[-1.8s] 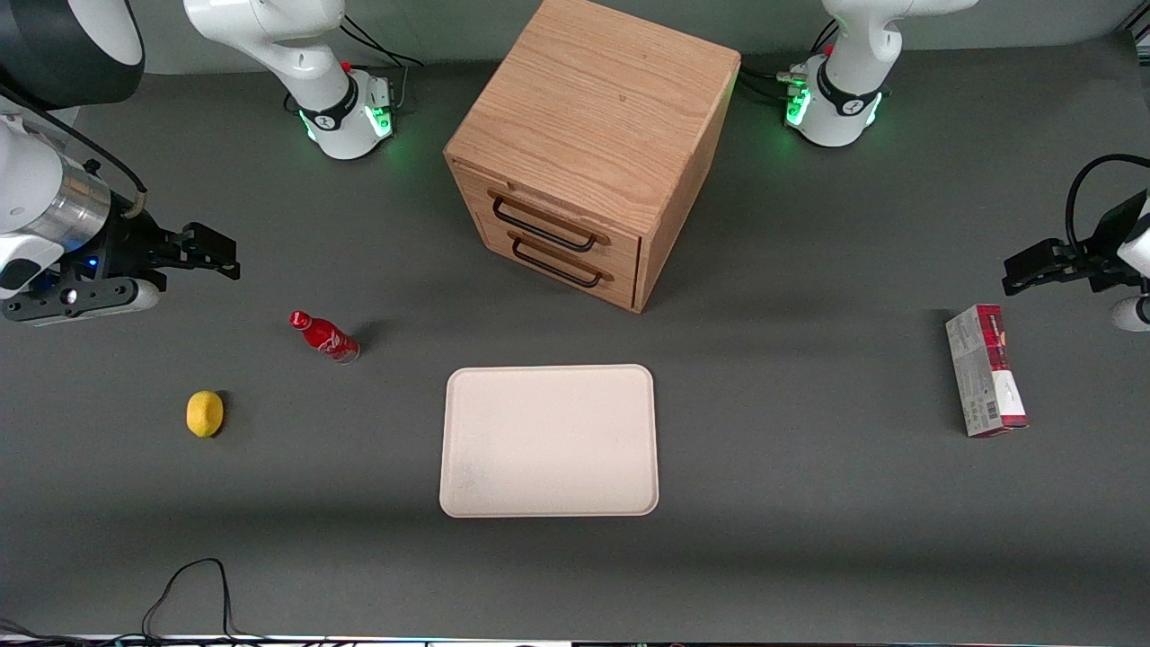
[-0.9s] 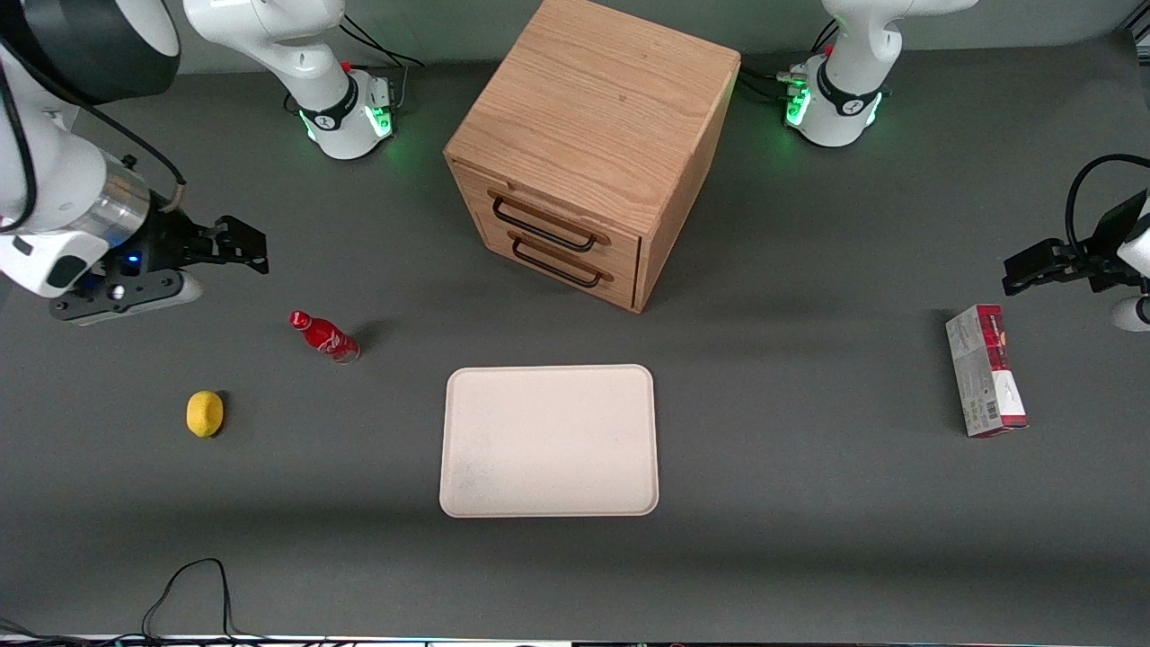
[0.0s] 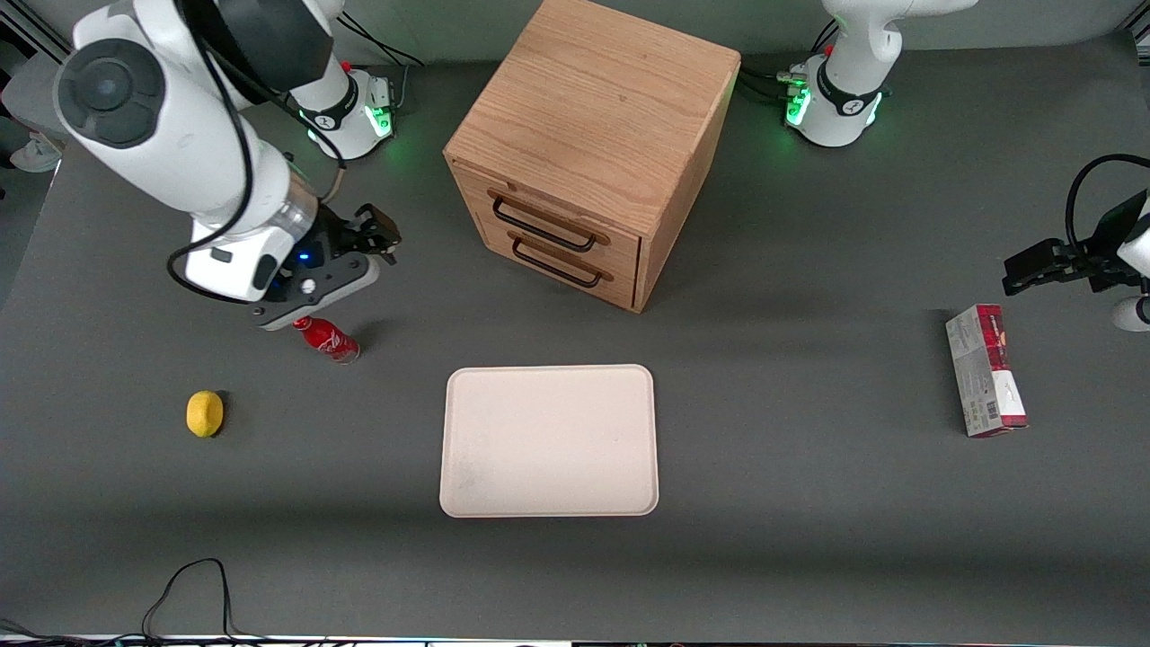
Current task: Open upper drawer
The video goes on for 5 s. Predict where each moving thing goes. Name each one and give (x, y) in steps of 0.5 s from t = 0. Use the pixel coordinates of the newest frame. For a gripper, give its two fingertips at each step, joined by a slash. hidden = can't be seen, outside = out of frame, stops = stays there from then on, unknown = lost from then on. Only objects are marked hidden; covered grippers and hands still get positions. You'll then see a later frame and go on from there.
gripper: (324, 291)/(387, 260) (397, 278)/(448, 233) (461, 273)/(495, 217) (493, 261)/(517, 205) (500, 255)/(521, 201) (509, 259)/(530, 206) (517, 261)/(538, 208) (519, 262)/(539, 210) (525, 271)/(545, 219) (528, 282)/(549, 232) (528, 283)/(549, 232)

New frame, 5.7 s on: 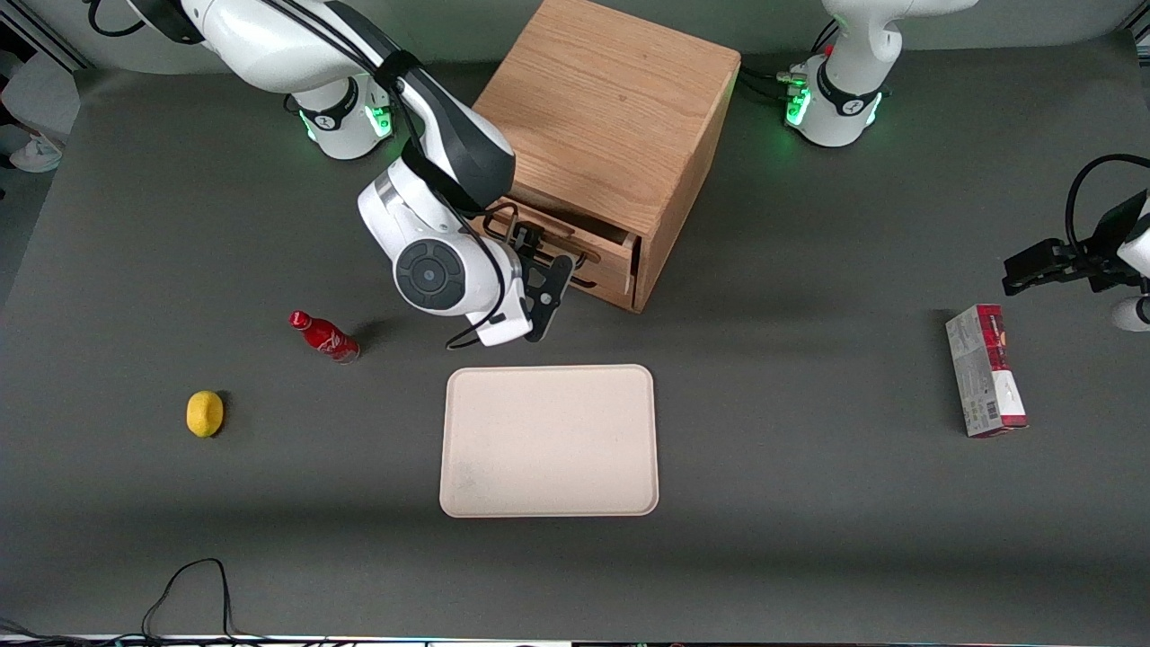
wooden upper drawer with black handle: (575, 171) (570, 179) (565, 187) (561, 196) (556, 205) (551, 215) (548, 220) (545, 226) (542, 231) (540, 236) (533, 248)
gripper: (515, 296)/(536, 246) (512, 301)/(533, 251) (504, 313)/(526, 263) (501, 326)/(524, 276) (494, 337)/(517, 287) (483, 348)/(508, 297) (477, 356)/(501, 306) (476, 359)/(500, 308) (471, 365)/(495, 315) (467, 371)/(492, 321) (458, 384)/(484, 333)

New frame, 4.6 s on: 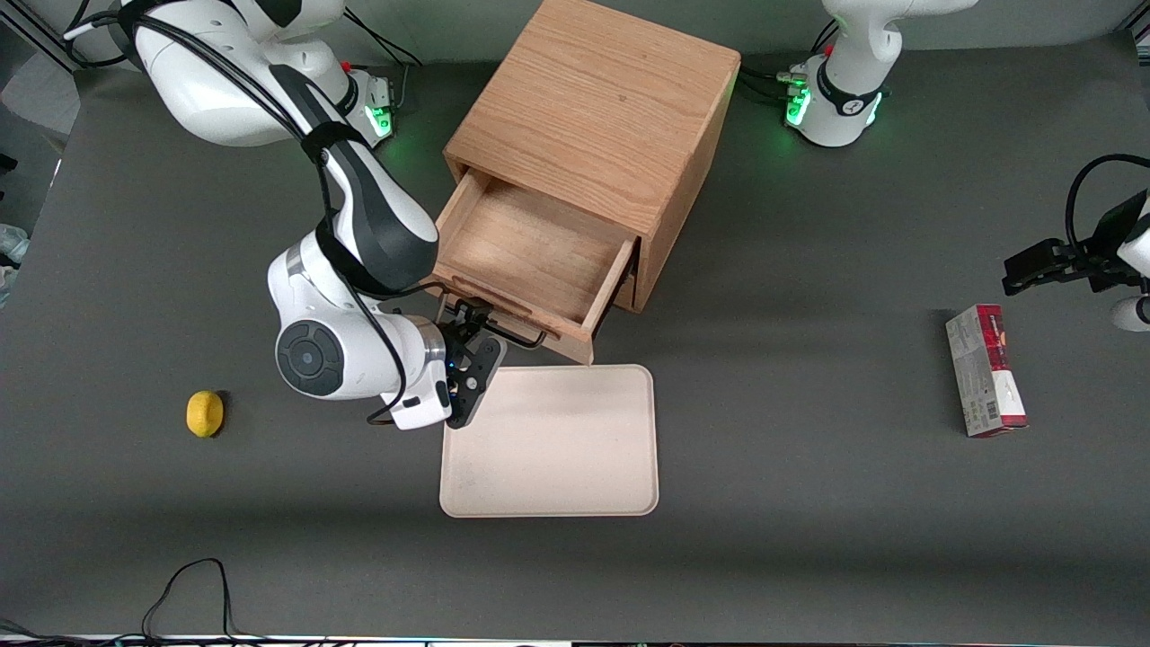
wooden upper drawer with black handle: (539, 237) (532, 250) (528, 258) (521, 268) (517, 278) (512, 287) stops
gripper: (466, 373)/(491, 323) (456, 385)/(482, 335) (449, 395)/(477, 344) (440, 406)/(468, 356) (432, 416)/(462, 367) (424, 424)/(456, 375) (417, 430)/(450, 381) (416, 431)/(449, 382) (403, 429)/(437, 377) (327, 392)/(367, 339) (198, 321)/(248, 276)

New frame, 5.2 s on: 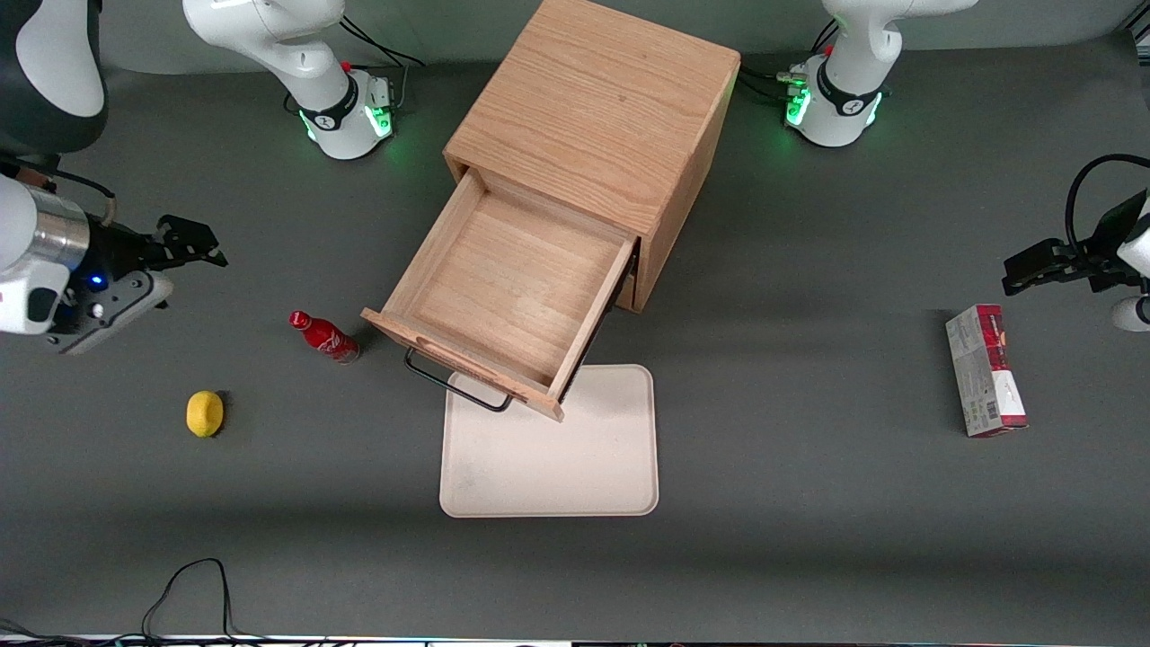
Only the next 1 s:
gripper: (167, 300)/(222, 262) (134, 278)/(199, 254) (134, 258)/(199, 239)

